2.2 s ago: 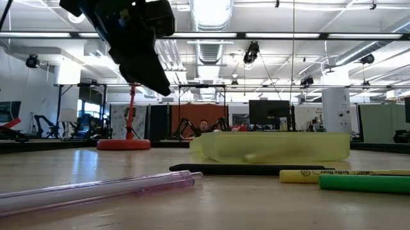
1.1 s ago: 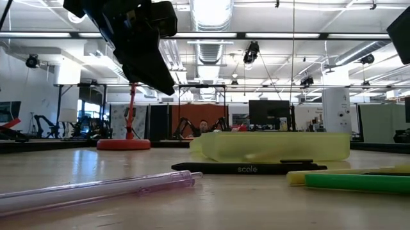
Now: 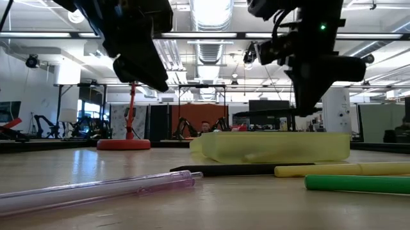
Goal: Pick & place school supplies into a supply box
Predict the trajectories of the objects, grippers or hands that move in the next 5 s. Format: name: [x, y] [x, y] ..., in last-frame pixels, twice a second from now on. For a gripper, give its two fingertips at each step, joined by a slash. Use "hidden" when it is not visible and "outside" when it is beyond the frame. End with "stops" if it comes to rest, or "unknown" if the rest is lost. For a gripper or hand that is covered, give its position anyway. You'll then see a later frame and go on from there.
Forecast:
translucent purple pen: [90, 192] [90, 192] [90, 192] [90, 192] [90, 192] [90, 192] [89, 189] [89, 184] [91, 159] [148, 107] [234, 89]
black pen: [277, 112] [272, 150] stops
robot's left gripper: [165, 89]/[165, 80] [158, 91]/[157, 81] [157, 86]/[156, 74] [138, 99]/[141, 85] [125, 106]/[135, 94] [143, 120]/[155, 115] [129, 174]/[148, 174] [107, 205]/[115, 209] [102, 200]/[103, 201] [198, 102]/[200, 101] [261, 77]/[262, 77]
robot's right gripper: [302, 115]/[302, 115] [295, 113]/[293, 109] [402, 86]/[397, 92] outside outside outside outside outside outside [384, 90]/[375, 92] [384, 83]/[379, 86]

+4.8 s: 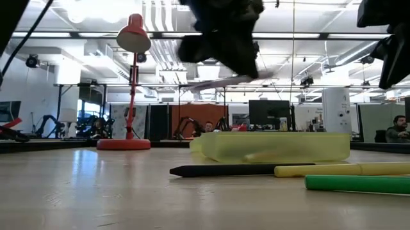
translucent purple pen: [228, 81] [244, 101] [244, 137] [243, 144] stops
robot's left gripper: [252, 76]/[253, 76] [258, 96]/[260, 95] [257, 110]/[264, 106] [241, 74]/[247, 65] [213, 57]/[224, 39] outside outside [223, 2]/outside outside outside [251, 2]/outside
robot's right gripper: [391, 84]/[384, 88] [380, 85]/[377, 88] [379, 85]/[378, 89] [384, 86]/[382, 89] [387, 91]/[383, 94] [404, 93]/[397, 96] [403, 92]/[399, 96] [372, 89]/[367, 90] [373, 83]/[371, 86] [353, 77]/[351, 79] [360, 76]/[358, 79]

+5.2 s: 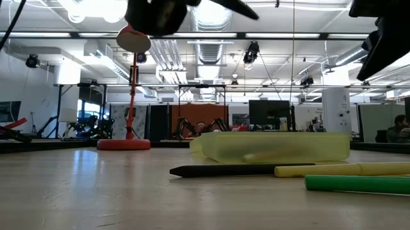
robot's left gripper: [259, 14]/outside [251, 59]/[258, 46] [244, 87]/[251, 74] [242, 92]/[252, 79] [229, 106]/[238, 96] [251, 104]/[260, 93] [255, 112]/[261, 106] [221, 128]/[225, 124] [134, 139]/[125, 138] [103, 111]/[94, 105] [105, 109]/[96, 103]
robot's right gripper: [363, 77]/[360, 79] [367, 77]/[365, 81] [387, 80]/[383, 85] [381, 81]/[375, 84] [376, 80]/[372, 84] [377, 85]/[372, 87] [376, 89]/[371, 90] outside outside outside outside

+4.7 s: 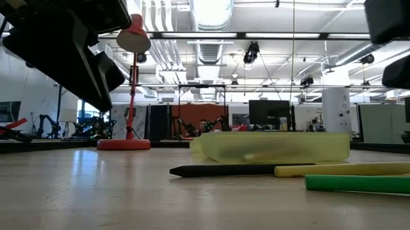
black pen with logo: [243, 170] [243, 170] [239, 168] [234, 167] [234, 167] [234, 167] [233, 166] [234, 163] [246, 145] [257, 127] [265, 125]
green marker: [360, 184] [358, 181] [342, 131] [307, 99] [286, 129] [298, 155] stops
robot's left gripper: [105, 109]/[96, 103] [105, 109]/[97, 103] [109, 109]/[102, 103] [131, 93]/[126, 86] [152, 91]/[150, 83] [206, 128]/[208, 126] [244, 155]/[248, 154] [234, 174]/[238, 176] [232, 178]/[232, 179] [293, 81]/[294, 80] [267, 122]/[270, 121]
robot's right gripper: outside outside [408, 115]/[406, 114] [306, 109]/[305, 108] [303, 105]/[295, 102] [385, 82]/[369, 81] outside outside outside outside outside

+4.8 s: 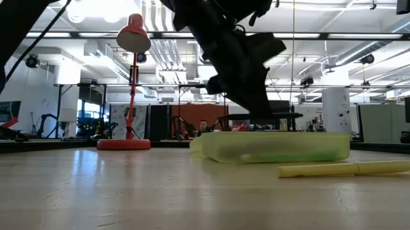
translucent purple pen: [243, 144] [243, 144] [243, 144] [243, 144] [243, 144] [243, 144] [243, 144] [243, 144] [242, 145] [229, 145] [221, 145]
black pen: [272, 150] [272, 150] [272, 150] [272, 150] [272, 150] [272, 150] [272, 150] [272, 150] [270, 151] [258, 152] [250, 152]
black pen with logo: [264, 116] [268, 138] [270, 155] [270, 155] [270, 155] [270, 155] [270, 155] [270, 155] [269, 156] [255, 159] [247, 161]
green marker: [298, 155] [298, 155] [298, 155] [298, 155] [298, 155] [298, 155] [298, 155] [298, 155] [296, 156] [288, 157] [283, 158]
yellow highlighter: [346, 169] [346, 169] [346, 169] [345, 169] [336, 141] [302, 116] [286, 143] [285, 148] [283, 149] [272, 149] [266, 149]
translucent yellow-green supply box: [272, 147] [272, 147] [272, 147] [272, 147] [272, 147] [272, 147] [272, 147] [272, 147] [269, 147] [259, 148] [252, 149]
robot's left gripper: [267, 115]/[269, 114] [268, 107]/[274, 104] [234, 86]/[239, 82] [189, 89]/[194, 84] [167, 63]/[170, 54] [169, 68]/[173, 60] [175, 93]/[180, 87] [165, 119]/[171, 113] [159, 120]/[165, 115] [135, 131]/[141, 127] [148, 125]/[154, 121]
robot's right gripper: outside outside [371, 123]/[345, 121] [380, 180]/[348, 170] [360, 175]/[359, 175] [296, 105]/[295, 105] [284, 96]/[282, 96] [259, 96]/[265, 99] [223, 126]/[229, 126] [177, 119]/[182, 123] [245, 80]/[250, 81]

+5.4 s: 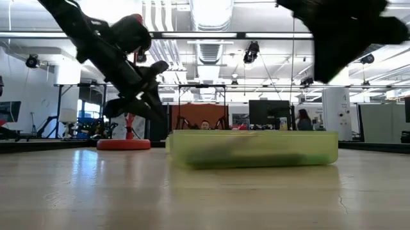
translucent purple pen: [221, 145] [221, 145] [231, 146] [233, 146] [233, 146] [238, 147] [259, 148] hidden hidden hidden hidden
black pen: [250, 152] [250, 152] [258, 153] [260, 153] [260, 153] [264, 153] [284, 146] [294, 126] [305, 151] [311, 157] [311, 157]
black pen with logo: [247, 161] [247, 161] [255, 162] [258, 163] [258, 163] [264, 164] [290, 160] [298, 137] [319, 157] [330, 162] [330, 162]
green marker: [283, 158] [283, 158] [293, 160] [297, 160] [297, 160] [301, 161] [317, 162] hidden hidden hidden hidden
yellow highlighter: [266, 149] [266, 149] [275, 151] [278, 151] [278, 151] [282, 151] [300, 149] [311, 137] hidden hidden hidden
translucent yellow-green supply box: [252, 149] [252, 149] [261, 149] [263, 150] [263, 150] [266, 150] [282, 145] [295, 131] [291, 148] [293, 152] [293, 152]
robot's left gripper: [160, 121]/[165, 117] [173, 143]/[178, 139] [193, 148]/[198, 145] [191, 148]/[196, 146] [187, 154]/[192, 152] [187, 155]/[193, 152] [206, 139]/[211, 135] [221, 117]/[226, 113] [204, 137]/[209, 133] [205, 136]/[209, 133] [193, 150]/[198, 148]
robot's right gripper: [316, 81]/[321, 83] [308, 90]/[313, 93] [318, 107]/[324, 109] [329, 82]/[334, 86] [350, 74]/[356, 81] [340, 150]/[348, 153] [336, 163]/[343, 166] [338, 165]/[345, 167] [355, 164]/[361, 166] [382, 160]/[389, 163] [383, 161]/[390, 163]

